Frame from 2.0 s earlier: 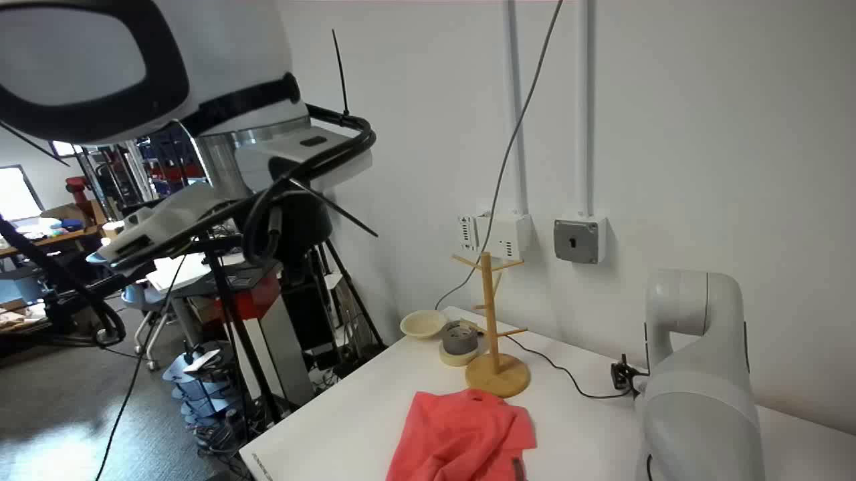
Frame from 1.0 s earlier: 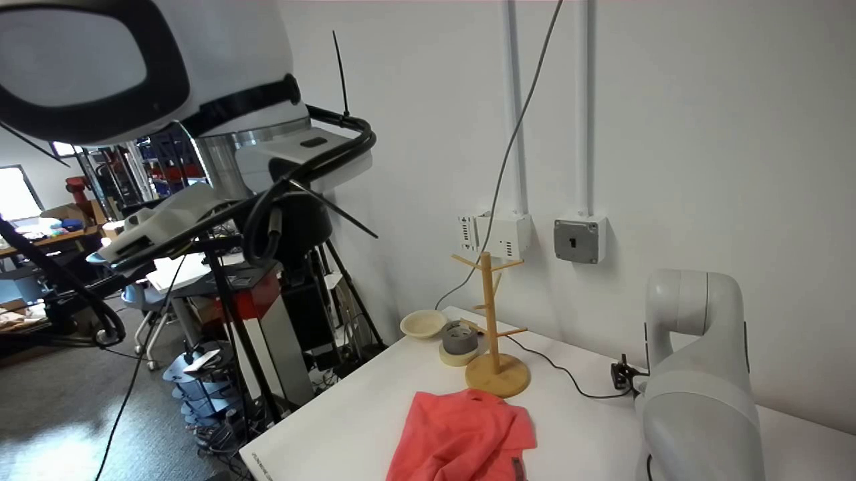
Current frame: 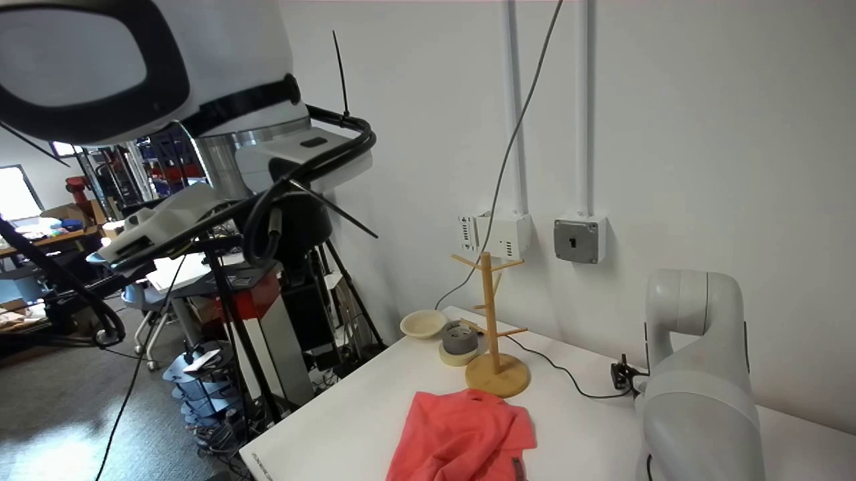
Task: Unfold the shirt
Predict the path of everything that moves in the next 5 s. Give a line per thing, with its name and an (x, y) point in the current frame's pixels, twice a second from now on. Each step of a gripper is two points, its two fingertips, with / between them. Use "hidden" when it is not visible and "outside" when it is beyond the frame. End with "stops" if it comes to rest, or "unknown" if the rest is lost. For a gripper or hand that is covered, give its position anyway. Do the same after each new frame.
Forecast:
gripper: (331, 366)/(325, 318) (331, 366)/(325, 318) (331, 366)/(324, 318) (362, 376)/(351, 327) (422, 405)/(403, 353) (418, 423)/(400, 371) (432, 458)/(420, 407) (435, 459)/(423, 409) (434, 479)/(425, 426) outside/(436, 440) outside/(447, 455)

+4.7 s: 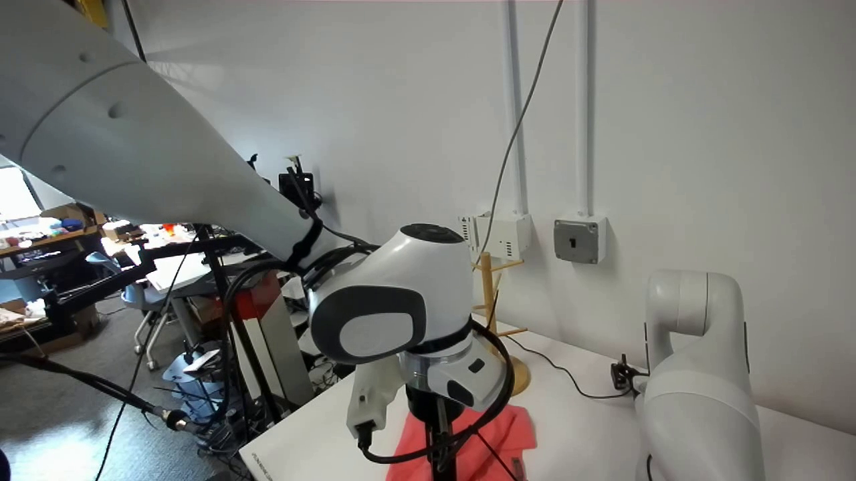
gripper: outside/(436, 444) outside/(461, 468) outside outside outside outside outside outside outside outside outside

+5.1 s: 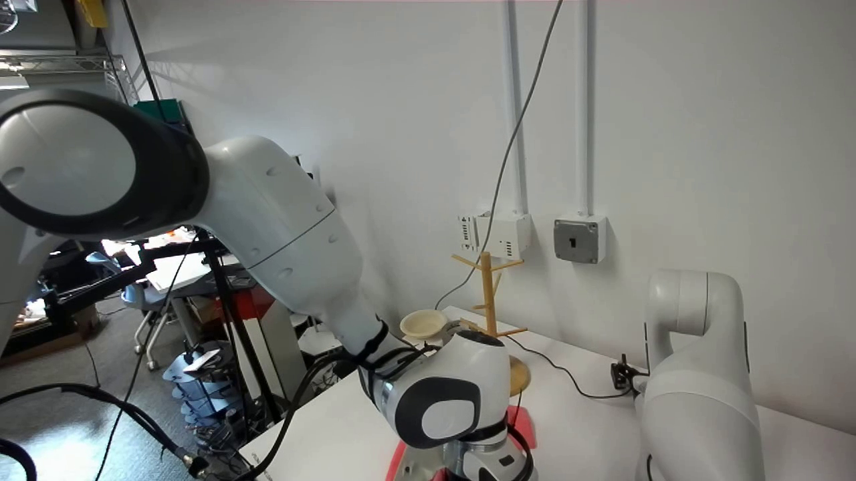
red printed shirt: (459, 448) (459, 448) (459, 448) (458, 448) (443, 449) (424, 450) (405, 453) (419, 457) stops
gripper: outside outside outside outside (372, 466)/(372, 465) (293, 436)/(293, 434) (241, 437)/(241, 435) (216, 463)/(210, 453) (225, 466)/(207, 441) (289, 436)/(252, 418) (300, 434)/(263, 417)

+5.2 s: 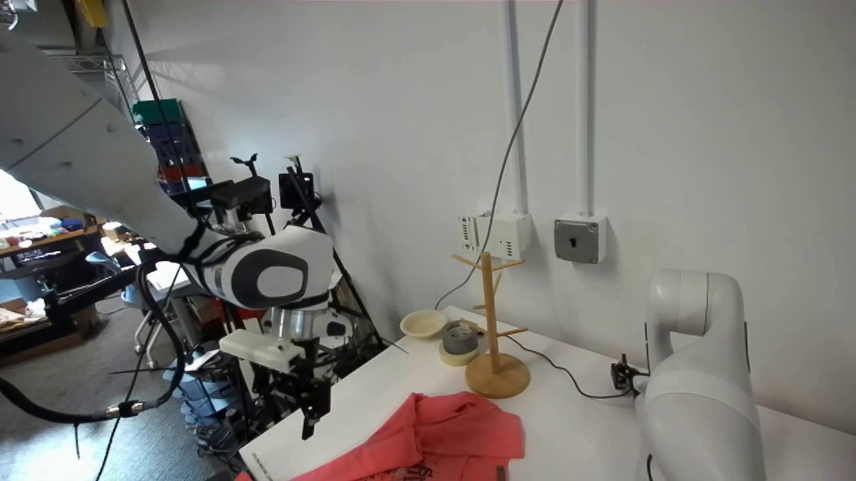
red printed shirt: (420, 457) (420, 457) (420, 457) (420, 457) (420, 457) (420, 457) (420, 457) (420, 456) (419, 455) (410, 450) (403, 448)
gripper: (308, 435)/(270, 419) (350, 427)/(312, 417) (353, 430)/(316, 420) (387, 440)/(347, 433) (410, 438)/(370, 432) (412, 444)/(371, 438) (417, 446)/(384, 441) (408, 449)/(398, 448) (396, 441)/(394, 441) (358, 405)/(356, 405) (341, 386)/(337, 386)

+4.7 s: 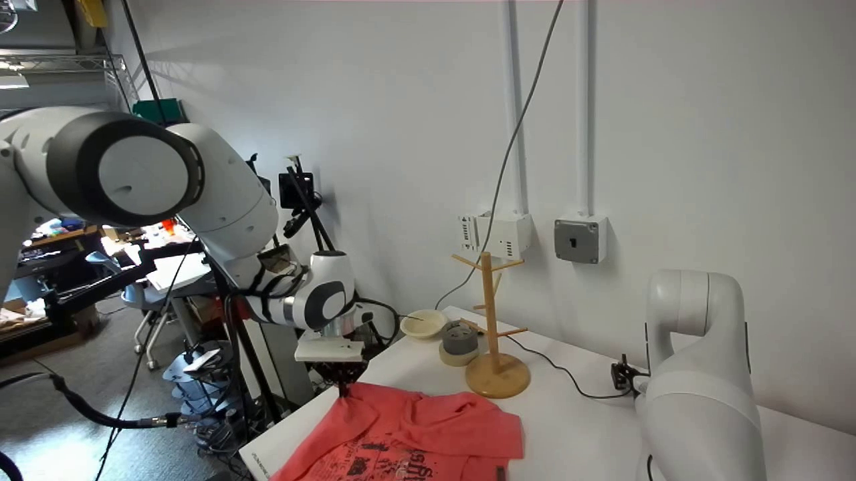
red printed shirt: (405, 446) (401, 449) (401, 449) (401, 449) (401, 449) (401, 449) (401, 449) (398, 448) (391, 447) (383, 445) (379, 444)
gripper: (347, 394)/(345, 394) (343, 382)/(330, 382) (356, 383)/(324, 381) (374, 411)/(340, 406) (374, 421)/(342, 415) (367, 421)/(340, 415) (353, 418)/(339, 415) (336, 413)/(335, 412) (317, 400)/(316, 400) (311, 383)/(310, 382) (320, 376)/(303, 374)

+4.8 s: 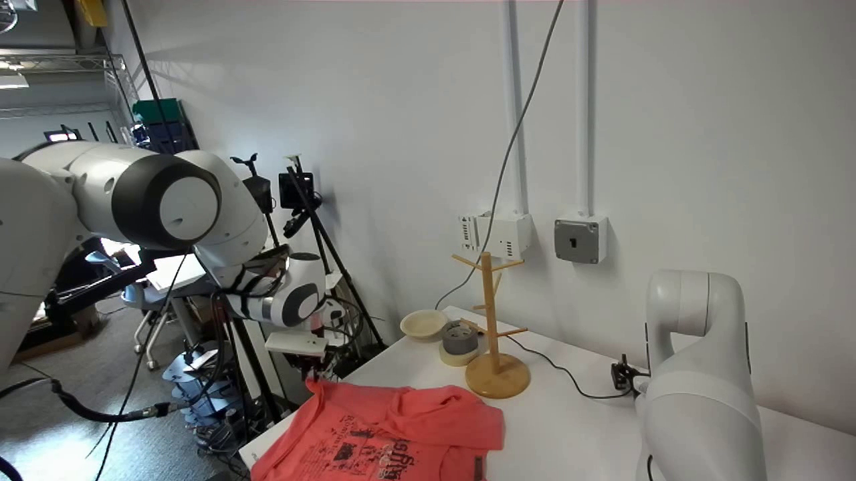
red printed shirt: (379, 444) (379, 444) (380, 444) (380, 444) (383, 444) (396, 445) (409, 446) (423, 446) (436, 445) stops
gripper: (317, 379)/(307, 377) (328, 371)/(300, 367) (369, 375)/(337, 373) (409, 394)/(376, 395) (411, 420)/(377, 419) (420, 428)/(387, 425) (451, 430)/(418, 426) (481, 432)/(449, 426) (484, 429)/(452, 422) (470, 421)/(439, 413) (469, 412)/(440, 399)

